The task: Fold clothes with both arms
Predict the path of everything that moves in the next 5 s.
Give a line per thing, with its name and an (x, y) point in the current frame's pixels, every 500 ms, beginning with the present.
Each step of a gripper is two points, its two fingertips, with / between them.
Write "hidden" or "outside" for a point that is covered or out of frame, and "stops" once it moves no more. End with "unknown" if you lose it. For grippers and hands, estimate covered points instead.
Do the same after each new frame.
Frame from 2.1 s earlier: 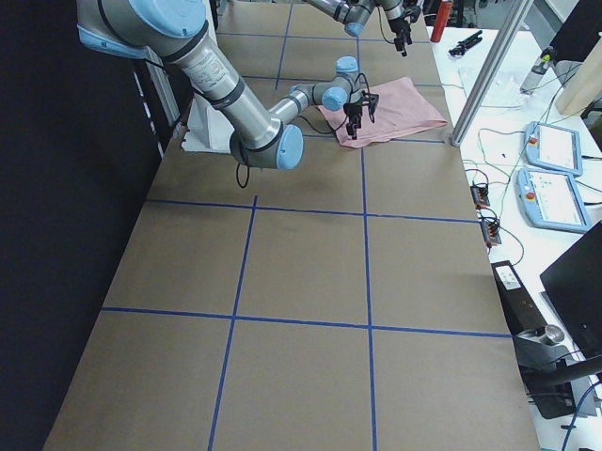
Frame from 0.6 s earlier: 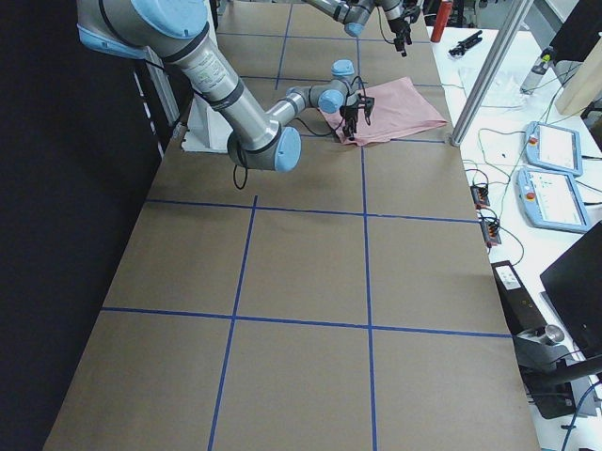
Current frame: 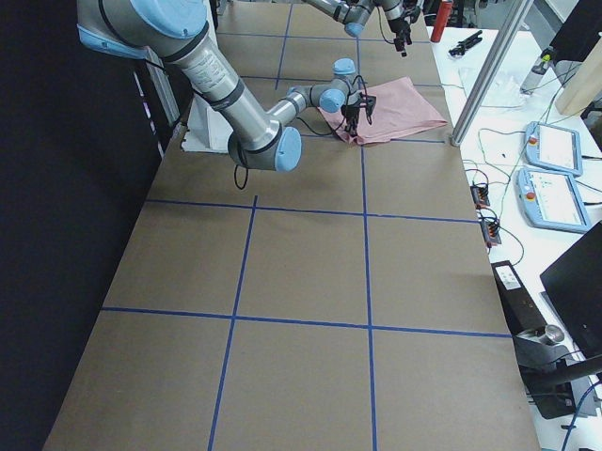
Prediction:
pink cloth: (385, 113) (374, 119) (363, 126) (353, 133) (352, 133) (351, 133) (351, 133) (351, 133) (351, 133) (351, 133) (343, 134)
robot's left gripper: (409, 47)/(404, 58) (409, 47)/(404, 58) (407, 51)/(403, 61) (389, 63)/(387, 71) (333, 82)/(333, 88) (292, 104)/(294, 108) (286, 107)/(288, 112) (285, 109)/(287, 113) (285, 111)/(286, 113) (286, 112)/(286, 113) (284, 105)/(284, 105)
robot's right gripper: (354, 136)/(354, 137) (353, 135)/(353, 136) (324, 143)/(324, 144) (305, 142)/(304, 143) stops

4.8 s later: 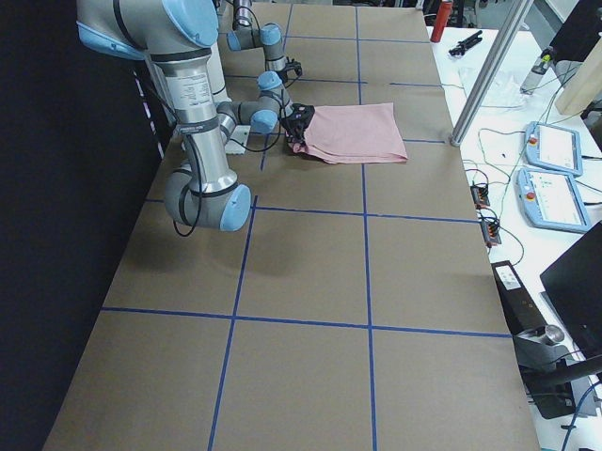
pink cloth: (351, 133) (334, 134) (318, 135) (313, 136) (320, 138) (326, 140) stops
robot's left gripper: (286, 111)/(286, 111) (278, 88)/(278, 88) (274, 66)/(274, 66) (303, 76)/(303, 76) (330, 88)/(330, 88) (367, 89)/(367, 93) (375, 77)/(374, 88) (374, 52)/(369, 62) outside/(373, 9) outside outside
robot's right gripper: (304, 144)/(304, 145) (291, 129)/(291, 130) (275, 114)/(275, 115) (291, 122)/(290, 123) (317, 133)/(316, 134) (357, 147)/(354, 154) (370, 146)/(369, 161) (377, 152)/(381, 169) (383, 190)/(393, 211) (360, 252)/(363, 279) (325, 288)/(323, 320)

